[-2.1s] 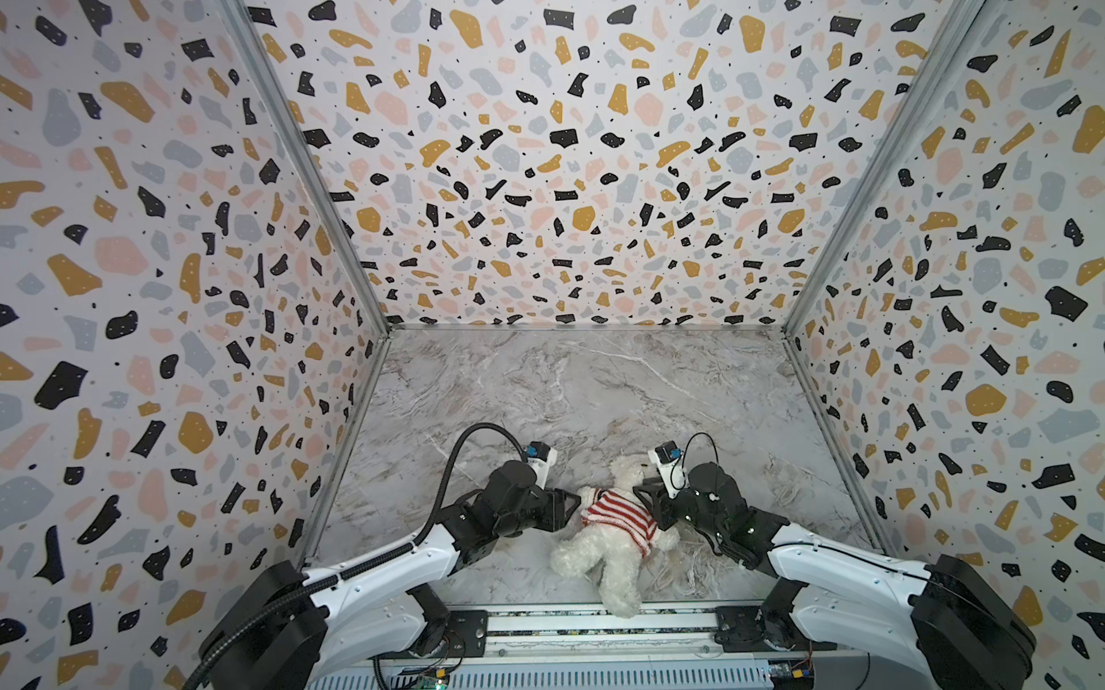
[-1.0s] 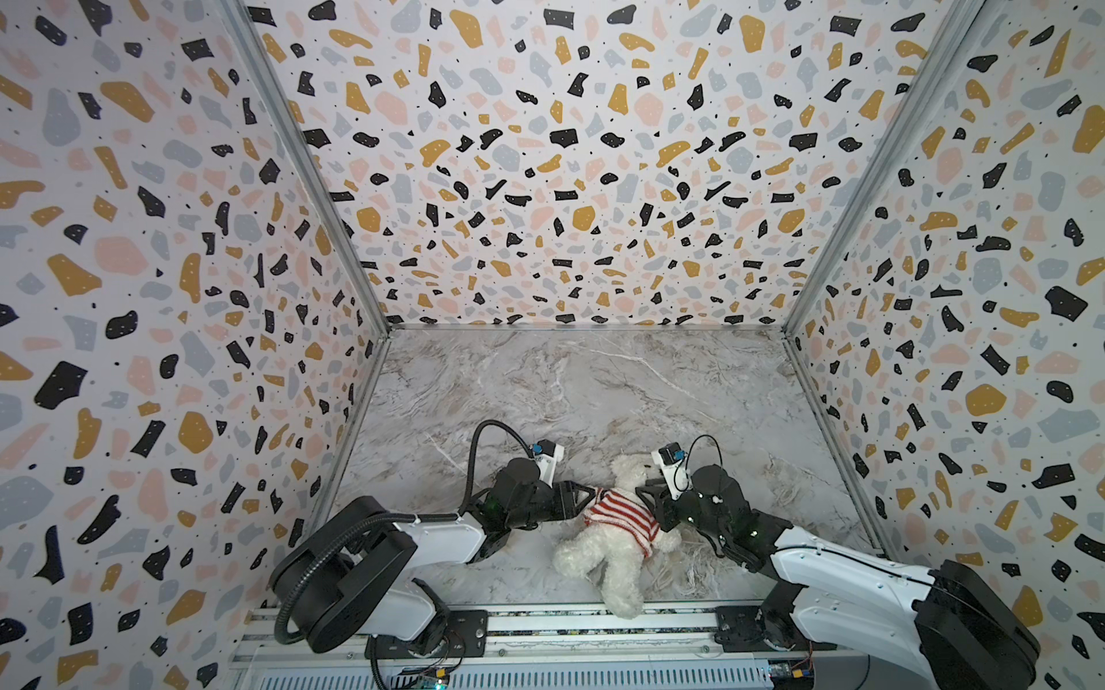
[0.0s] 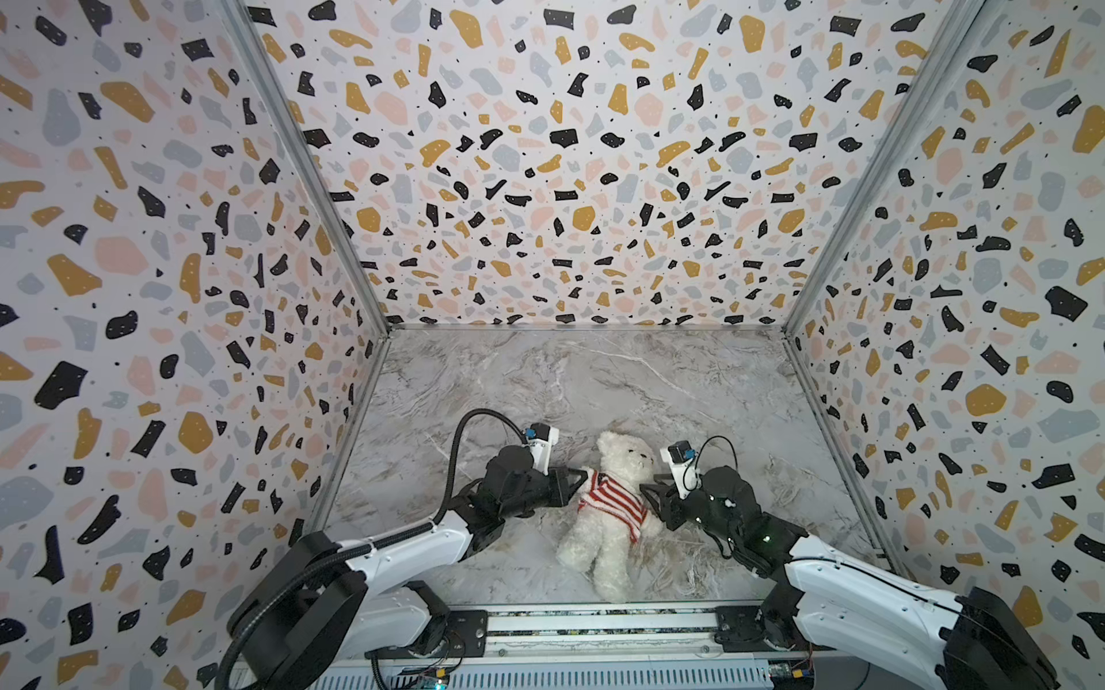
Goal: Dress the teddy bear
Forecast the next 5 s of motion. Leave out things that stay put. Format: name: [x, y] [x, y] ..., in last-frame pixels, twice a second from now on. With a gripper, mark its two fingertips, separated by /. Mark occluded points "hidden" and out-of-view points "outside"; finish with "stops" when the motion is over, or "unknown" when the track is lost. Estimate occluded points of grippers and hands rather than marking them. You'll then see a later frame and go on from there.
white teddy bear: [610, 512] [553, 471] [534, 462] [555, 461] [574, 470] [584, 474] stops
red and white striped sweater: [613, 502] [557, 463] [537, 457] [557, 453] [577, 463] [587, 468] [587, 469] [585, 473] stops
robot's left gripper: [585, 476]/[585, 476] [545, 440]/[546, 440] [521, 438]/[522, 438] [575, 437]/[576, 437] [619, 465]/[621, 466] [611, 452]/[626, 458] [567, 457]/[582, 462] [561, 469]/[576, 474] [564, 471]/[578, 476] [561, 478]/[576, 483] [555, 491]/[571, 498]
robot's right gripper: [640, 485]/[652, 478] [642, 481]/[655, 472] [656, 477]/[670, 470] [670, 474]/[683, 468] [673, 476]/[688, 470] [656, 483]/[672, 475] [629, 480]/[645, 469] [617, 482]/[631, 472] [608, 484]/[618, 476] stops

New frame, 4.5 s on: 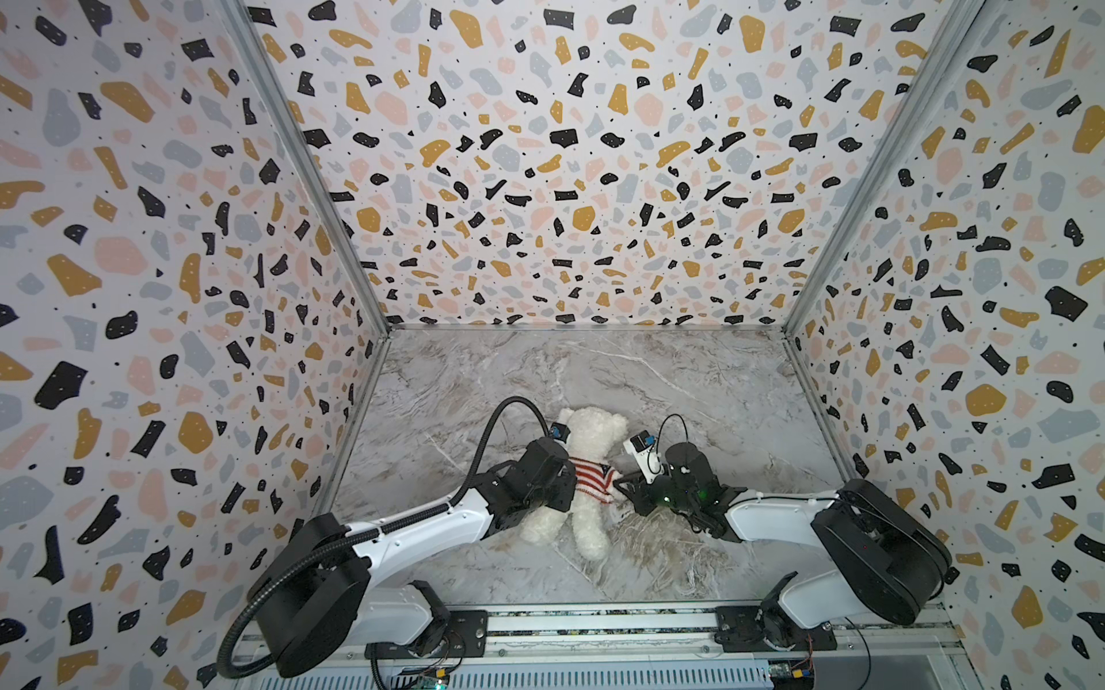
robot's left gripper: [561, 478]/[576, 483] [555, 491]/[571, 498] [554, 497]/[570, 503] [569, 479]/[586, 485] [572, 482]/[578, 484] [567, 492]/[568, 492] [568, 499]/[569, 500] [572, 496]/[572, 496] [570, 496]/[570, 496] [564, 499]/[564, 499] [541, 475]/[559, 477]

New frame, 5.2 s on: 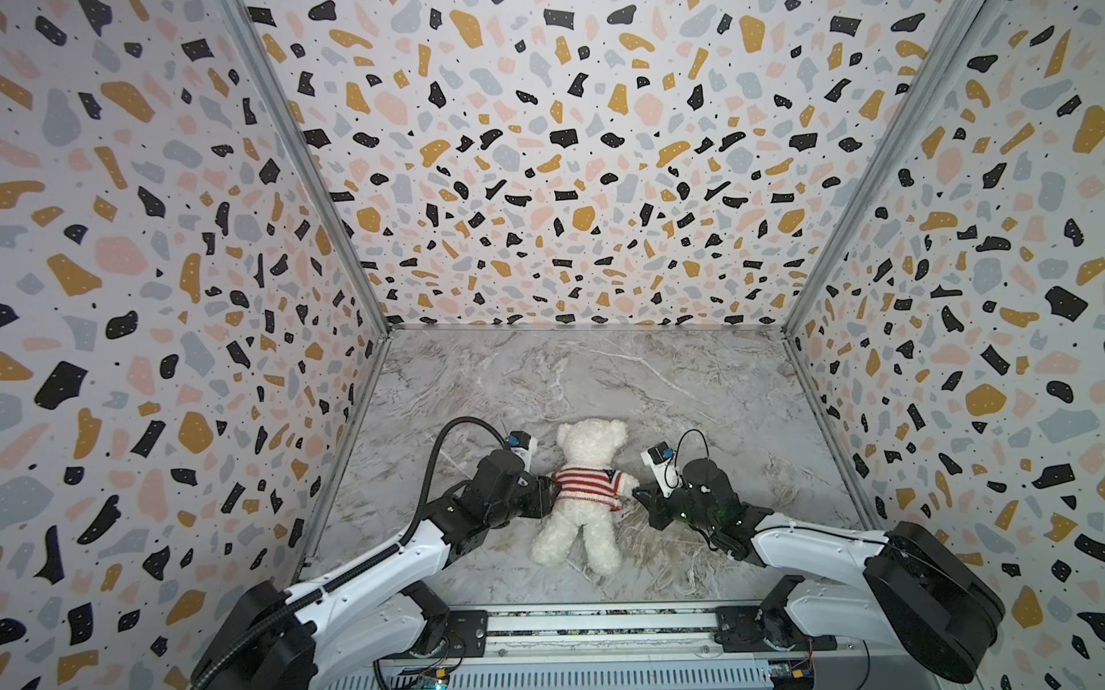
robot's left gripper: [541, 485]/[560, 487] [560, 490]/[567, 491] [562, 496]/[563, 496] [556, 505]/[557, 505] [573, 484]/[589, 490] [569, 482]/[591, 490] [571, 476]/[592, 483] [577, 470]/[596, 478] [575, 474]/[593, 486] [555, 481]/[584, 499] [576, 489]/[577, 490]
robot's right gripper: [631, 489]/[631, 489] [631, 490]/[631, 489] [631, 490]/[631, 489] [632, 490]/[632, 490] [618, 485]/[618, 484] [616, 487]/[616, 487] [617, 482]/[617, 482] [611, 475]/[611, 475] [612, 474]/[612, 474] [614, 471]/[614, 471] [612, 472]/[618, 466]

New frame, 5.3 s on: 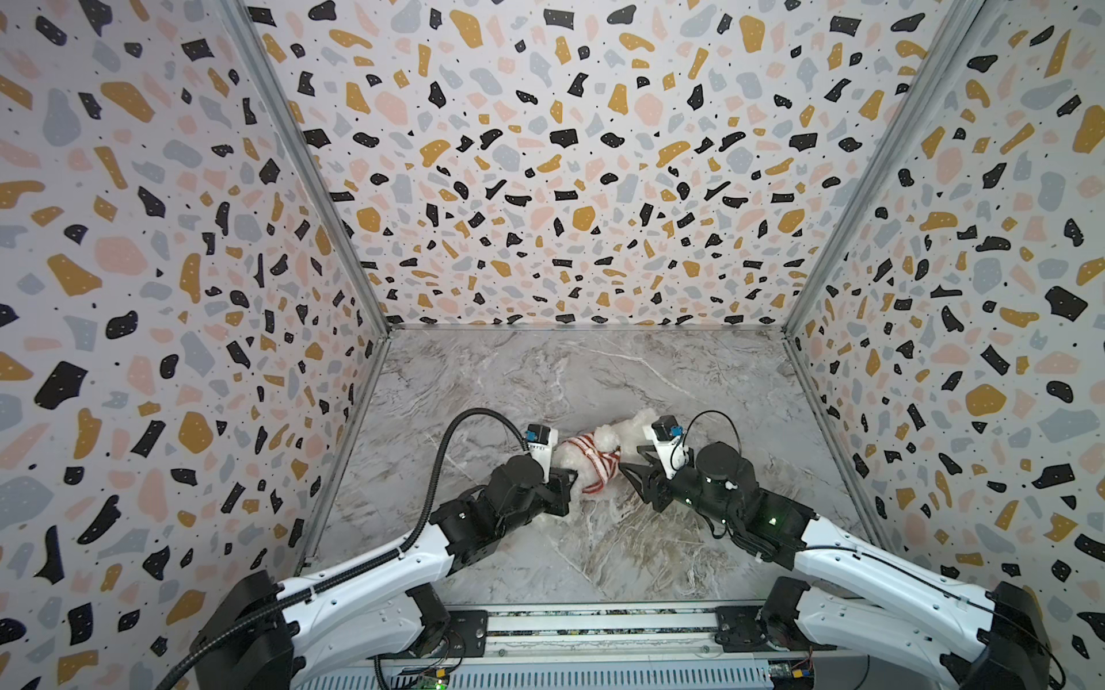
white teddy bear: [592, 461] [559, 455] [550, 458] [547, 461] [545, 459] stops
red and white striped sweater: [596, 461] [561, 450] [551, 453] [547, 455] [547, 453] [545, 450] [542, 454] [539, 455] [537, 457] [540, 448] [540, 448]
robot's left gripper: [574, 473]/[576, 473] [549, 473]/[550, 472] [524, 489]/[540, 485] [513, 498]/[536, 493] [500, 459]/[536, 457] [526, 435]/[545, 435] [528, 463]/[540, 463] [525, 470]/[537, 470] [522, 473]/[535, 473] [519, 439]/[536, 438] [517, 437]/[532, 436]
robot's right gripper: [619, 464]/[635, 451] [626, 470]/[644, 456] [621, 474]/[637, 461] [611, 476]/[625, 465] [607, 475]/[619, 463] [580, 451]/[586, 446] [565, 461]/[570, 456] [553, 462]/[557, 458] [558, 472]/[562, 468] [549, 443]/[553, 439] [549, 438]/[553, 435]

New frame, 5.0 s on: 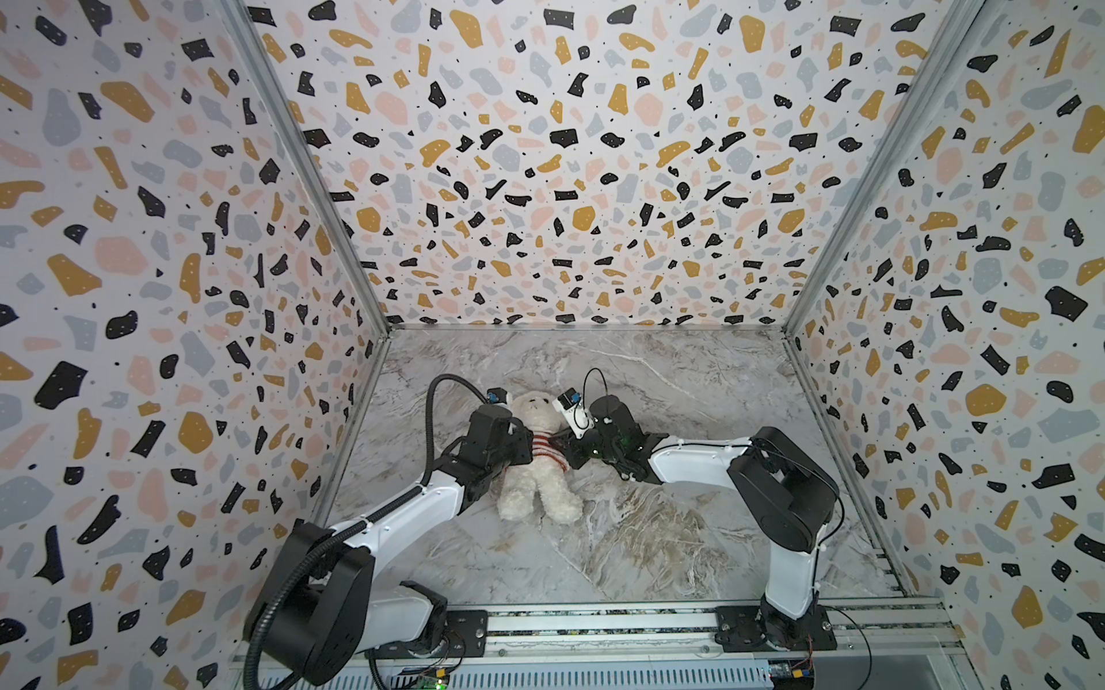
white teddy bear: [539, 457] [535, 461] [539, 466] [561, 477] [575, 481] stops
red and white striped sweater: [540, 448] [537, 459] [540, 462] [562, 473] [576, 476] stops
robot's left gripper: [517, 437]/[532, 436] [515, 464]/[530, 464] [520, 469]/[535, 469] [547, 480]/[561, 480] [555, 479]/[575, 479] [518, 448]/[559, 447] [442, 434]/[490, 420] [406, 448]/[454, 430] [407, 447]/[454, 431] [399, 446]/[444, 428] [396, 442]/[442, 426]
robot's right gripper: [549, 438]/[553, 435] [556, 464]/[559, 461] [562, 479]/[566, 476] [589, 469]/[594, 466] [624, 458]/[635, 452] [655, 440]/[685, 428] [711, 433]/[753, 432] [733, 431]/[776, 437] [736, 428]/[778, 434] [733, 428]/[775, 433] [729, 422]/[770, 425]

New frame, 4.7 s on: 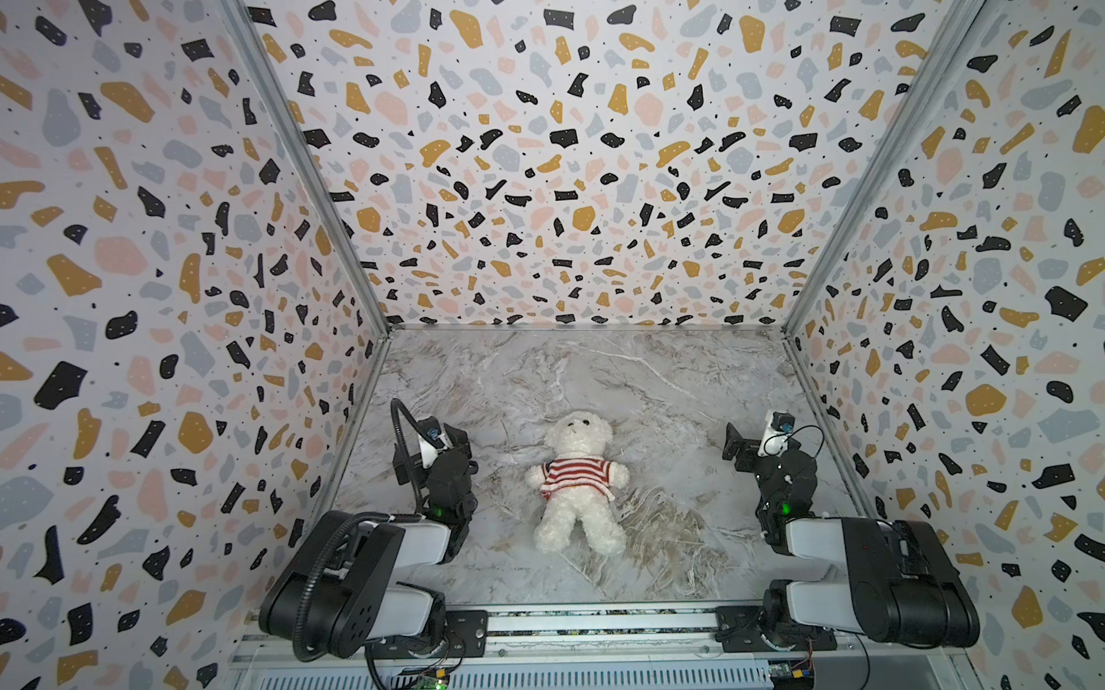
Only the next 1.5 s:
robot's right gripper: [732, 424]/[773, 428] [721, 418]/[761, 417] stops

